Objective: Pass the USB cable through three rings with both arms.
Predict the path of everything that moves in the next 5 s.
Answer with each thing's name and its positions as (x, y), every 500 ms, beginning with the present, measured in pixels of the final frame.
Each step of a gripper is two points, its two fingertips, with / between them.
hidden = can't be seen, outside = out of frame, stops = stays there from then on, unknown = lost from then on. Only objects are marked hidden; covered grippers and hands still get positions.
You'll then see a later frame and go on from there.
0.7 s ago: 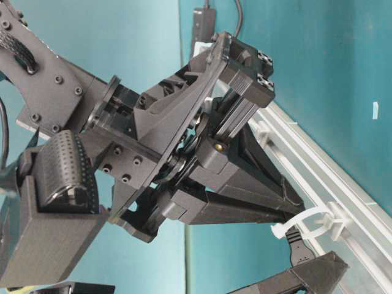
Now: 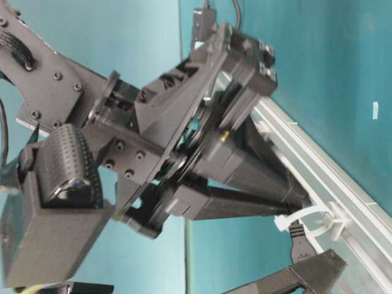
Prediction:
black USB cable: (254, 153) (250, 153) (246, 153) (243, 152) (243, 149) (243, 147) (243, 147) (243, 147) (243, 147) (254, 151) (256, 152)
left gripper: (308, 202)/(298, 211) (288, 184)/(266, 199) (267, 165)/(234, 187) (243, 144)/(203, 170) (207, 113)/(171, 137) (182, 96)/(150, 118) (175, 97)/(143, 118) (165, 111)/(136, 125) (168, 108)/(139, 122) (169, 107)/(141, 121) (131, 102)/(112, 114)

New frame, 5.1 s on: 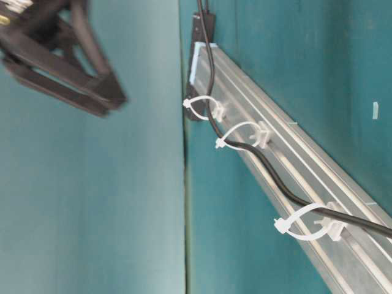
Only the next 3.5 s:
left gripper: (124, 102)/(107, 113) (53, 43)/(47, 61) outside outside outside outside outside outside

